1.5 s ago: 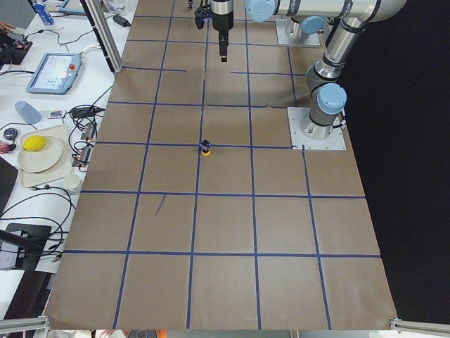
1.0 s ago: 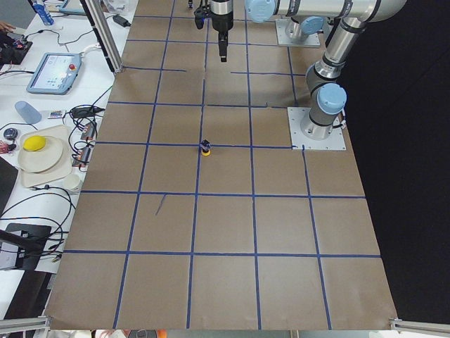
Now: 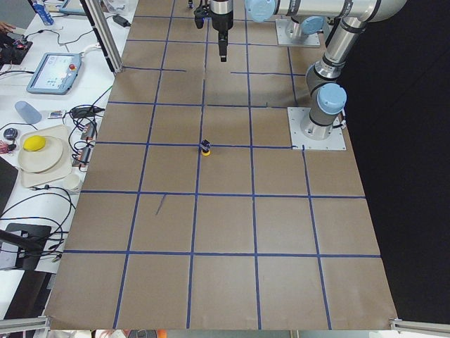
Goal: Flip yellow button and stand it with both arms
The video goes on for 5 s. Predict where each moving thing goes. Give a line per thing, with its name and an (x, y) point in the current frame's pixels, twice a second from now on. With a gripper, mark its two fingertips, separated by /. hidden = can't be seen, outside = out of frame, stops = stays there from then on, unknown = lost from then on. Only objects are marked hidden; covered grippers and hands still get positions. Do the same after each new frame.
robot's left gripper: (224, 62)/(224, 49) (223, 64)/(224, 50) (218, 83)/(216, 69) (208, 115)/(209, 98) (197, 142)/(204, 125) (201, 150)/(209, 134) (204, 152)/(212, 137) (202, 152)/(211, 139) (202, 152)/(210, 140) (203, 145)/(206, 140) (204, 125)/(204, 118)

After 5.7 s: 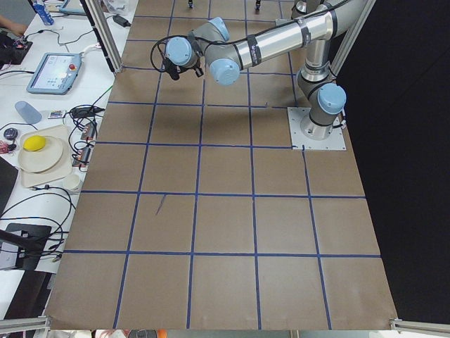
robot's left gripper: (198, 66)/(194, 59) (198, 30)/(192, 24) (195, 8)/(189, 3) outside outside outside outside outside outside outside (197, 40)/(182, 25)

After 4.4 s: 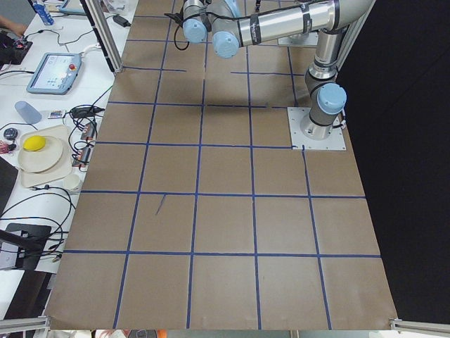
robot's left gripper: outside (198, 35)/(183, 20) (195, 70)/(187, 54) (204, 70)/(203, 57) (219, 63)/(218, 49) (220, 66)/(220, 52) (218, 63)/(221, 50) (216, 61)/(220, 48) stops
robot's right gripper: outside outside outside/(207, 0) outside outside outside outside outside outside outside outside

